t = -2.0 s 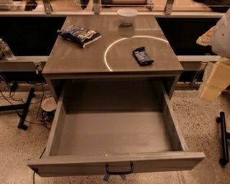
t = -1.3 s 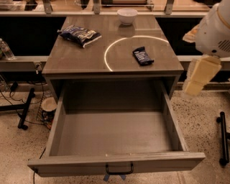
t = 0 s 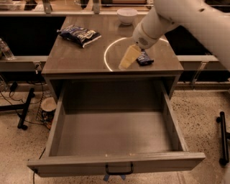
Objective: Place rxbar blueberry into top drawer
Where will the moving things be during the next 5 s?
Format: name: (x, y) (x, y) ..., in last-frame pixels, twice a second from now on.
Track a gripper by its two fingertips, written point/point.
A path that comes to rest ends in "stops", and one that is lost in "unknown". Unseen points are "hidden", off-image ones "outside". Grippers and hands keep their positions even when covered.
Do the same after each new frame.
robot gripper: (121, 68)/(127, 60) (123, 65)/(131, 56) (130, 61)/(137, 53) (135, 57)/(139, 52) (134, 57)/(137, 52) (133, 59)/(136, 54) (132, 65)/(137, 58) (129, 66)/(136, 57) (128, 64)/(135, 55) (127, 64)/(134, 55) (130, 61)/(134, 56)

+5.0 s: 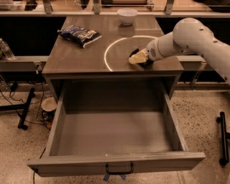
dark blue snack bar: (141, 58) (141, 59) (140, 59) (141, 56) (140, 61) (141, 82) (143, 101) (140, 111) (136, 119) (134, 120) (132, 121)
robot gripper: (130, 61)/(134, 56) (132, 60)/(134, 56) (130, 61)/(133, 56) (130, 58)/(132, 53) (129, 63)/(131, 58) (131, 85)/(134, 79) (133, 104)/(137, 96) (131, 115)/(134, 106) (128, 122)/(131, 113) (125, 122)/(129, 113) (120, 125)/(129, 109)

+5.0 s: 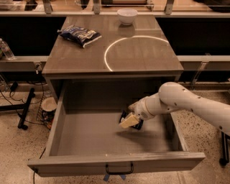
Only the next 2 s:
robot gripper: (120, 125)/(129, 109) (120, 122)/(129, 108) (126, 109)/(137, 97) (134, 97)/(143, 87) (138, 84)/(145, 75)

